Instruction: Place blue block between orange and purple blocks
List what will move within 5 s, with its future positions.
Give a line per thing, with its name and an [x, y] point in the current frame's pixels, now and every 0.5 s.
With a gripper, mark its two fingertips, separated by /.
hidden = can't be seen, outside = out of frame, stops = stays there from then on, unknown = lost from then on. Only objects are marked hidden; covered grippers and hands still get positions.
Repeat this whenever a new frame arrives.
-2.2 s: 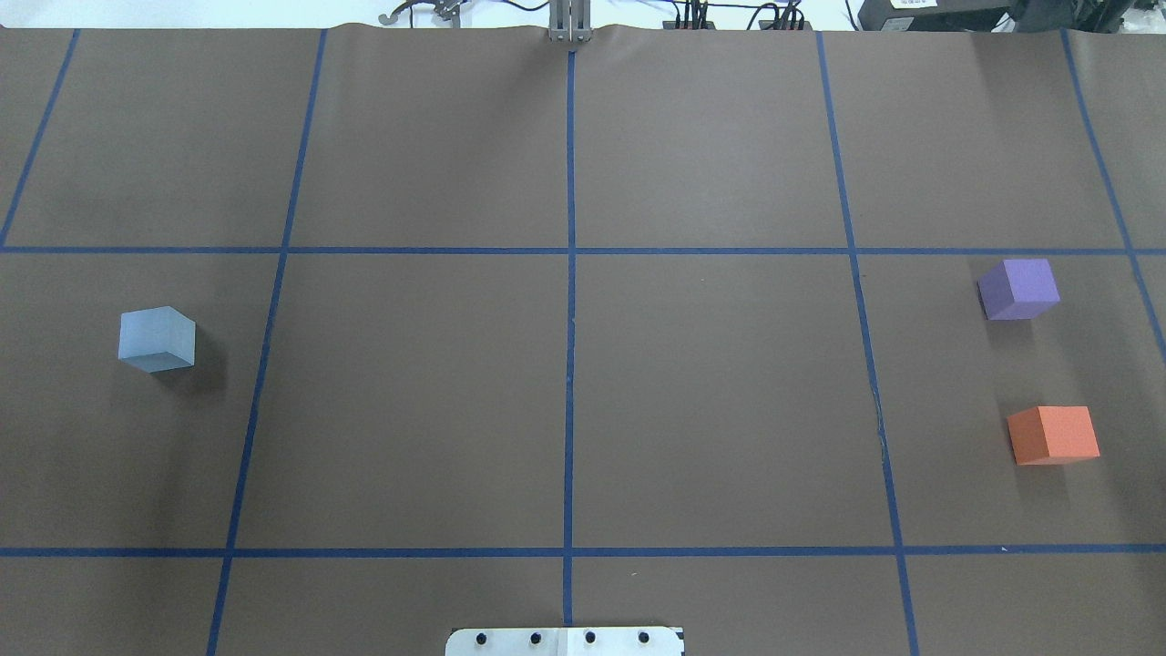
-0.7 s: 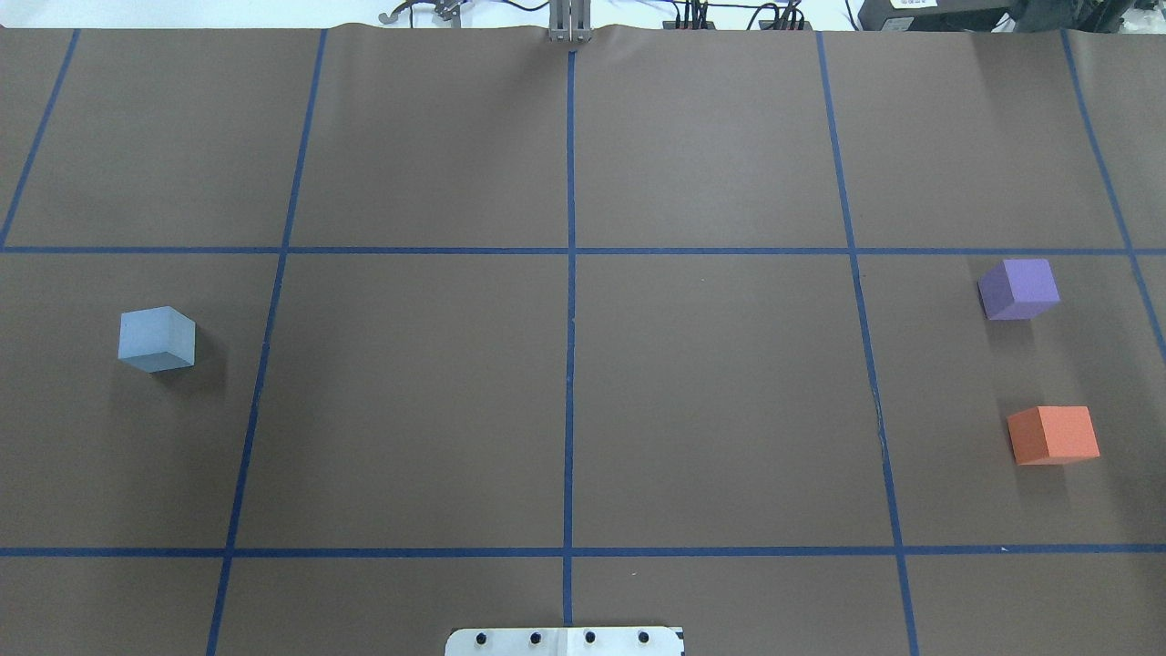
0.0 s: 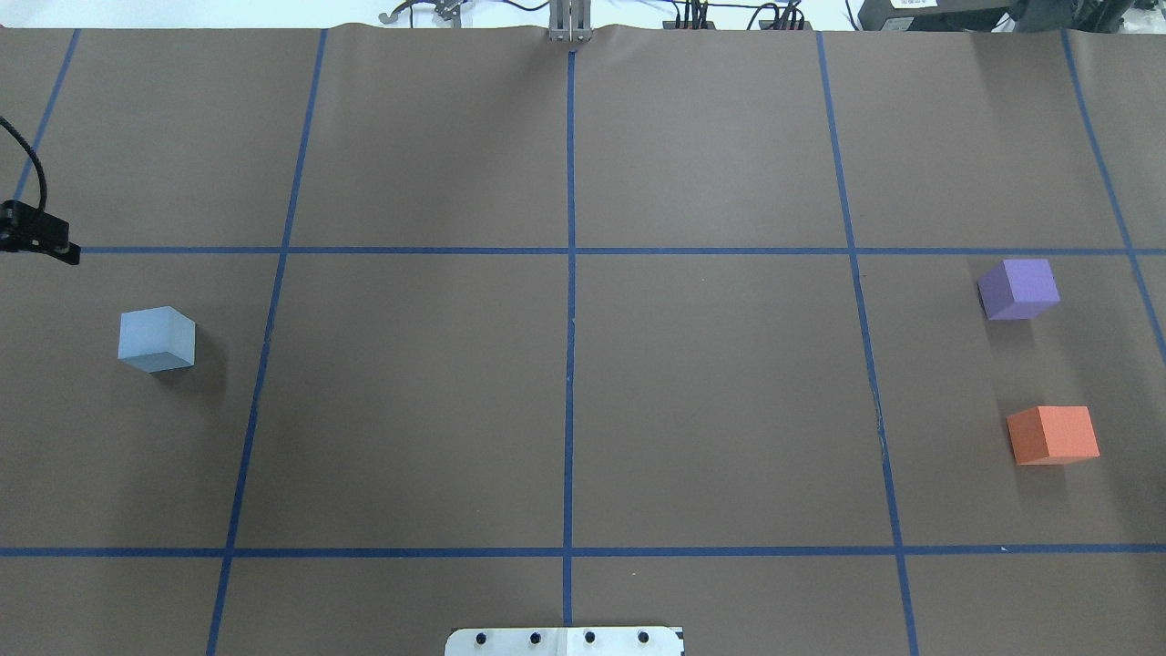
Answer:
light blue block: [157, 339] [157, 339] [155, 340] [154, 340] [180, 335] [275, 317] [370, 299] [446, 297] [522, 295] [566, 296] [568, 302]
robot's left gripper: [51, 292]/[128, 282] [94, 320]/[168, 312] [106, 330]/[178, 324] [113, 336]/[182, 331] [135, 335]/[178, 332] [200, 298]/[242, 295] [349, 286]/[391, 283] [491, 277]/[531, 274] [537, 274]/[576, 273] [545, 290]/[584, 290] [538, 295]/[596, 296]

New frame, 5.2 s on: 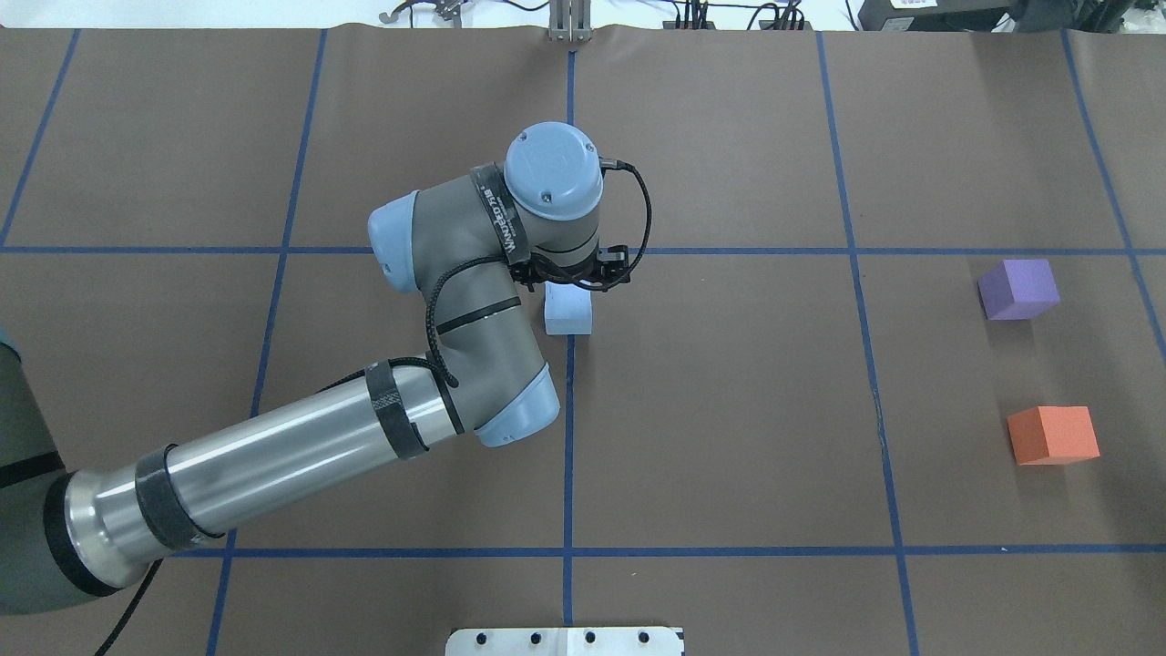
light blue block: [568, 304] [568, 304] [568, 304] [568, 304] [568, 304] [568, 304] [568, 304] [568, 304] [567, 305] [579, 295] [616, 269]
robot's left gripper: [532, 282]/[598, 283] [497, 229]/[567, 225] [371, 227]/[446, 229] [243, 231]/[321, 239] [90, 212]/[169, 232] [17, 198]/[98, 223] stops
robot's right gripper: outside outside [926, 166]/[1000, 174] [721, 208]/[804, 208] [577, 247]/[656, 247] [536, 279]/[607, 276] [538, 301]/[605, 295] [535, 309]/[601, 303] [529, 306]/[592, 300] [531, 299]/[572, 296] [585, 263]/[630, 260]

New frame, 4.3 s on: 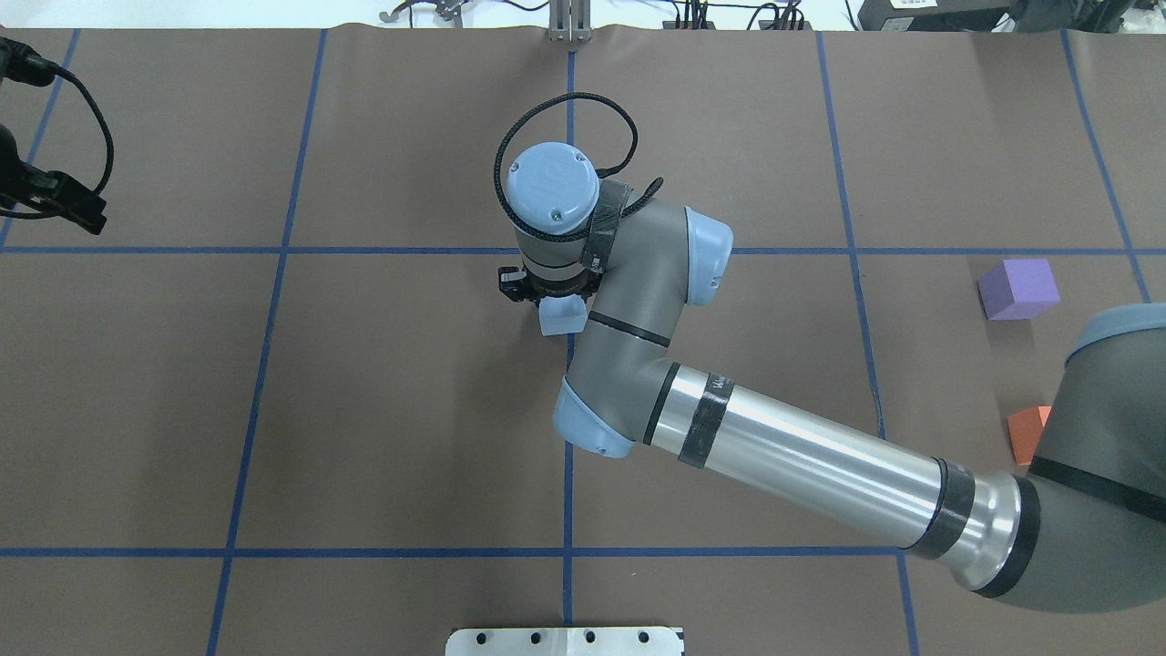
light blue block: [563, 306] [600, 280] [719, 260] [885, 273] [1010, 295] [1040, 314] [1053, 329] [1067, 345] [1055, 340] [1039, 345] [1027, 351]
robot's right gripper: [533, 304]/[578, 300] [538, 281]/[581, 278] [687, 253]/[733, 248] [859, 262]/[904, 255] [979, 290]/[1022, 282] [1005, 309]/[1046, 302] [1022, 328]/[1061, 322] [1034, 344]/[1074, 339] [1023, 339]/[1061, 333] [1010, 343]/[1046, 337] [995, 350]/[1031, 344]

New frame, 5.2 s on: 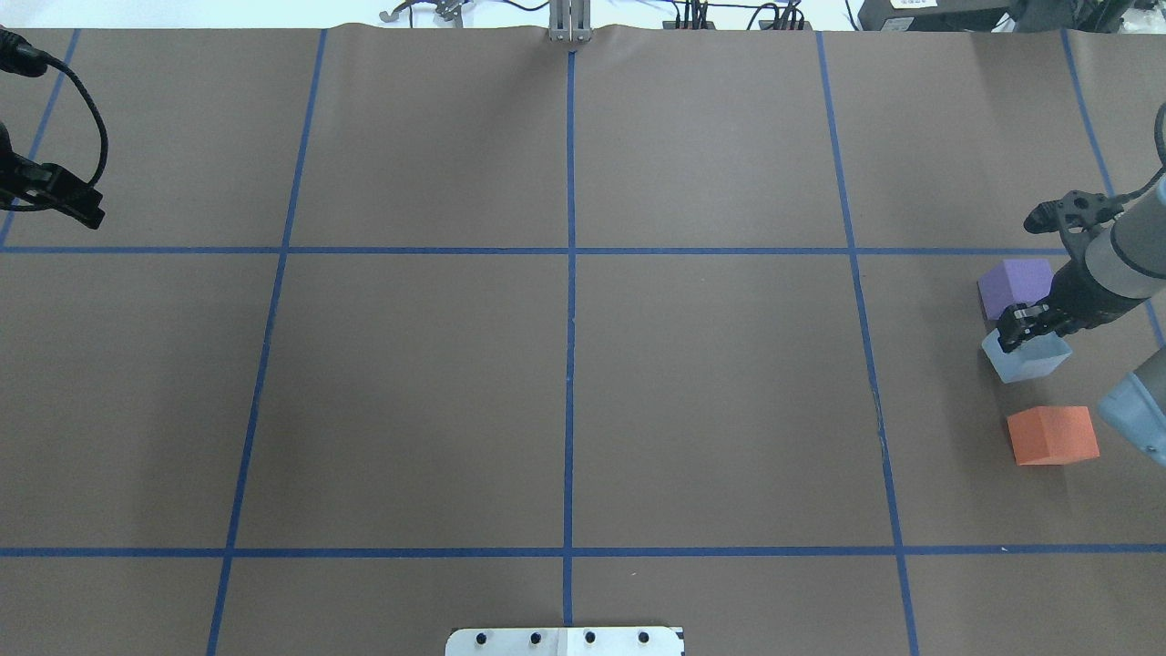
robot's left gripper: [15, 196]/[95, 220] [15, 196]/[95, 219] [16, 195]/[96, 219] [6, 189]/[87, 213] outside outside outside outside outside stops
robot's right gripper: [996, 352]/[1031, 345] [1000, 355]/[1036, 349] [992, 354]/[1051, 343] [1006, 318]/[1072, 309] [1056, 263]/[1126, 258] [1133, 232]/outside outside outside outside outside outside

